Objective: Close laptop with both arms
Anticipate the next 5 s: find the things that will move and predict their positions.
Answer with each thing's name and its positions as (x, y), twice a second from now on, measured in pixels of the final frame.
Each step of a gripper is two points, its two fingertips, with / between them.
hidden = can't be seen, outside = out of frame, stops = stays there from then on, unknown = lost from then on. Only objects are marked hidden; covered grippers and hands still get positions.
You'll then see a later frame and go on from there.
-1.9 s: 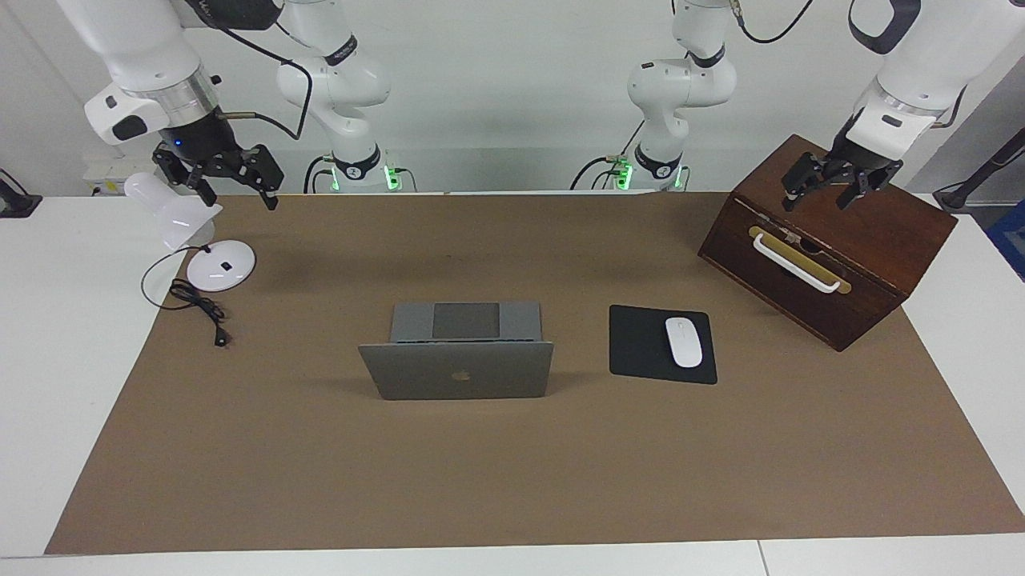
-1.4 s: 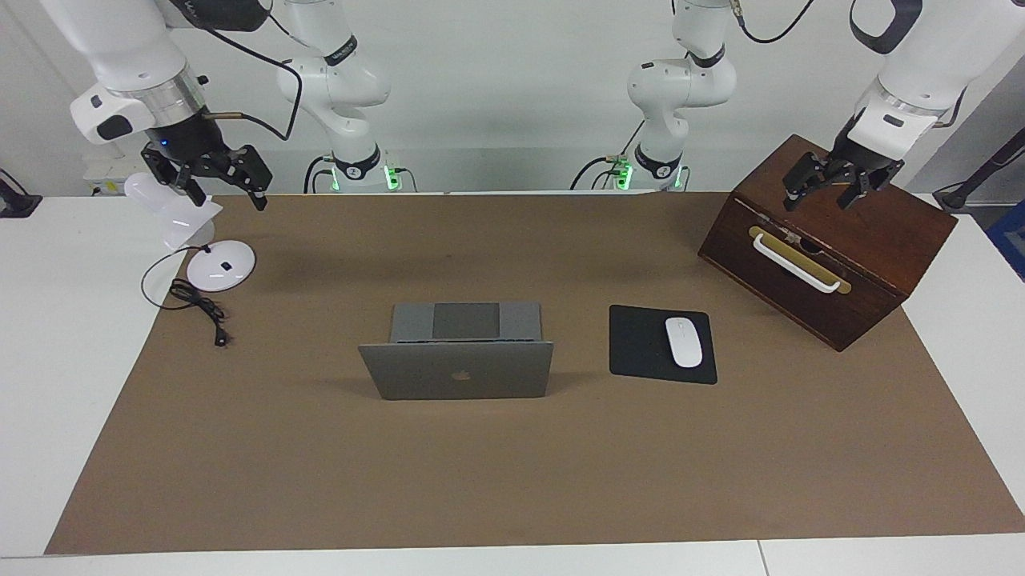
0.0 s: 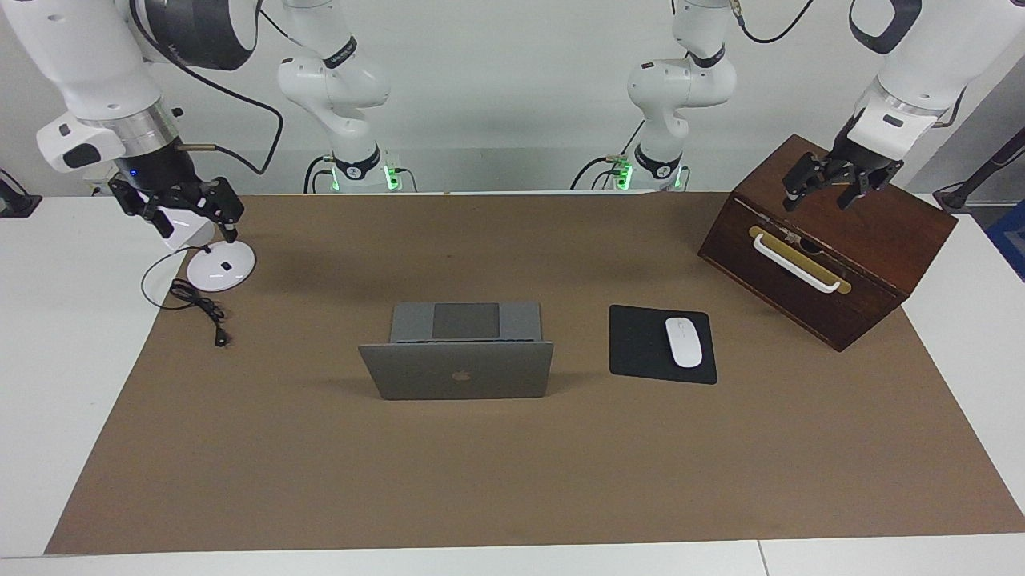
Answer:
robot's left gripper: (792, 206)/(841, 204) (801, 211)/(825, 210) (814, 212)/(814, 212) (803, 226)/(803, 226) (761, 247)/(761, 247) (701, 257)/(701, 257) (628, 259)/(628, 259) (568, 271)/(569, 271) (548, 286)/(548, 286) (538, 298)/(538, 299) (530, 307)/(530, 307)
robot's right gripper: (172, 233)/(231, 237) (160, 244)/(220, 249) (145, 251)/(206, 256) (131, 327)/(194, 332) (137, 413)/(194, 415) (212, 474)/(214, 473) (271, 475)/(272, 475) (335, 461)/(336, 461) (394, 445)/(394, 445) (424, 433)/(425, 433) (425, 430)/(426, 430)

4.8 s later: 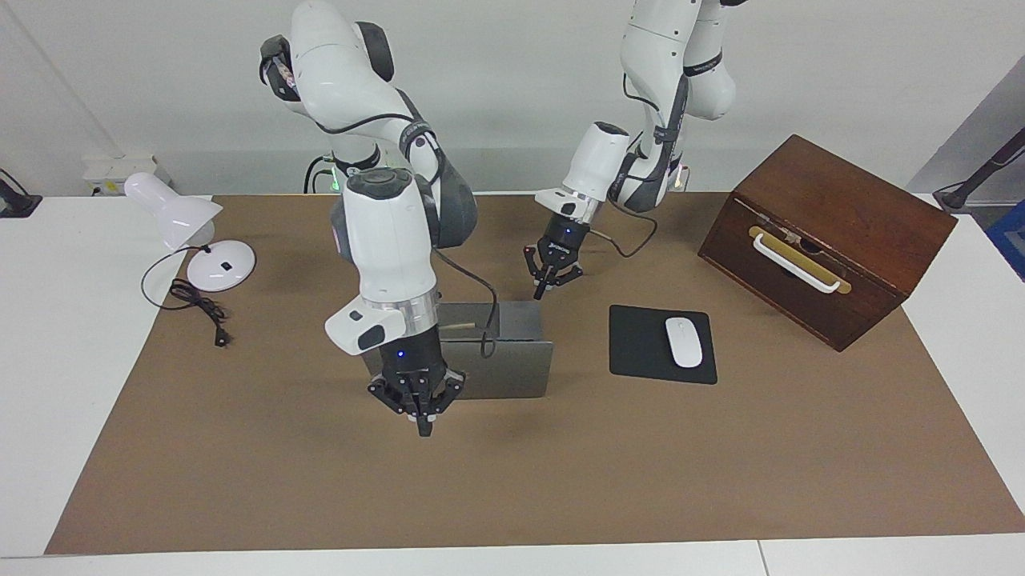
robot's right gripper: (425, 431)/(426, 431) (424, 425)/(425, 425) (427, 415)/(428, 415) (430, 390)/(431, 390) (433, 362)/(434, 362) (443, 349)/(443, 349) (451, 353)/(451, 353) stops

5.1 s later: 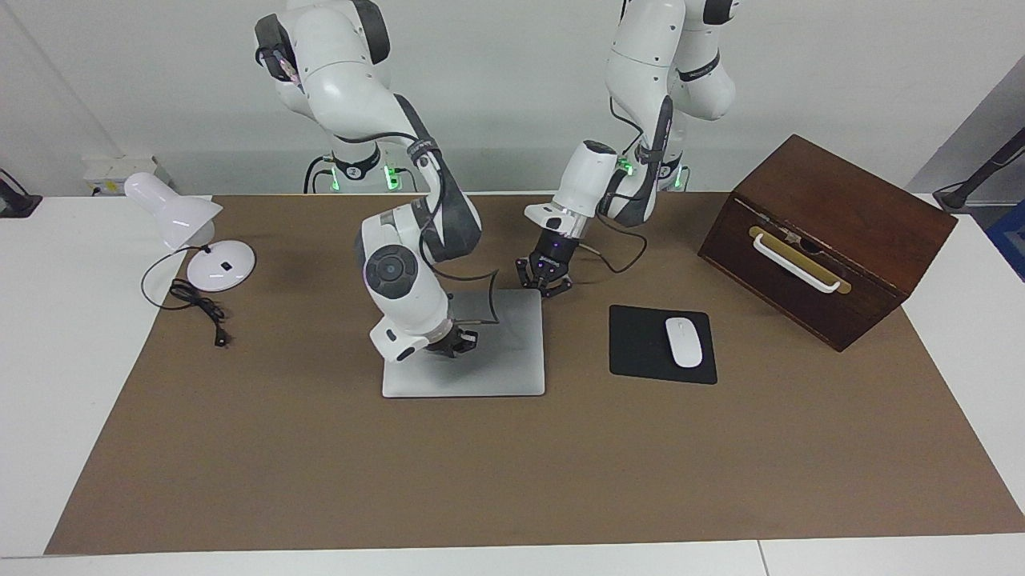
robot's left gripper: (528, 310)/(529, 310) (528, 310)/(529, 310) (528, 310)/(529, 310) (529, 311)/(529, 311) (531, 312)/(532, 312) (535, 310)/(535, 310) (541, 299)/(541, 299) (561, 269)/(561, 269) (588, 258)/(588, 258) (618, 247)/(621, 248) (640, 235)/(680, 243)
robot's right gripper: (452, 354)/(453, 354) (453, 355)/(453, 355) (421, 348)/(421, 348) (277, 301)/(277, 301) (186, 270)/(220, 269) (198, 263)/(254, 262) (243, 242)/(297, 241) (245, 240)/(300, 238) (234, 225)/(291, 222) stops

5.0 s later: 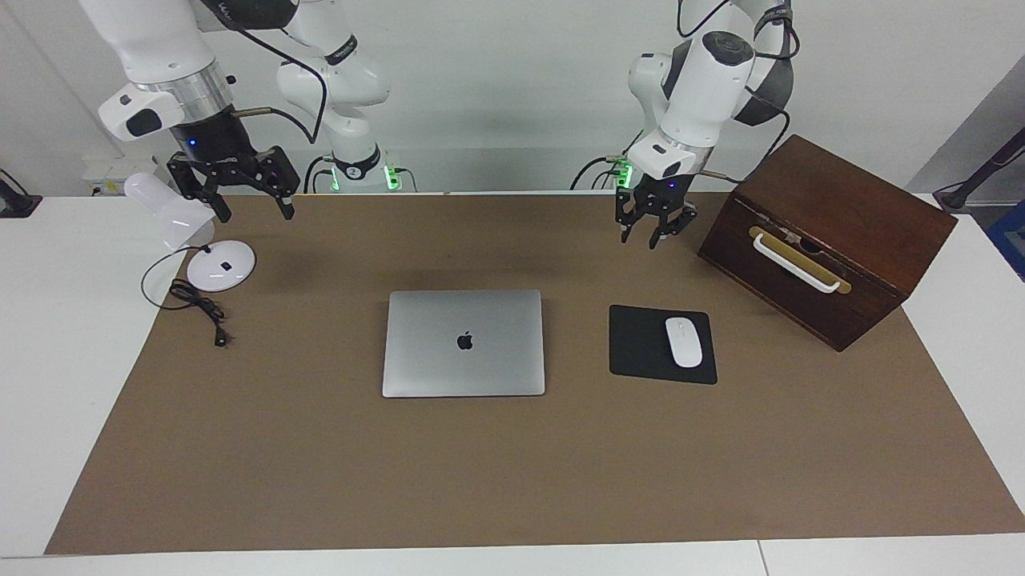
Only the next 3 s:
robot's left gripper: (642, 234)/(683, 242) (699, 225)/(747, 230) (755, 220)/(801, 219) (786, 207)/(833, 204) (796, 200)/(842, 197) (786, 220)/(834, 216) (785, 224)/(835, 222)

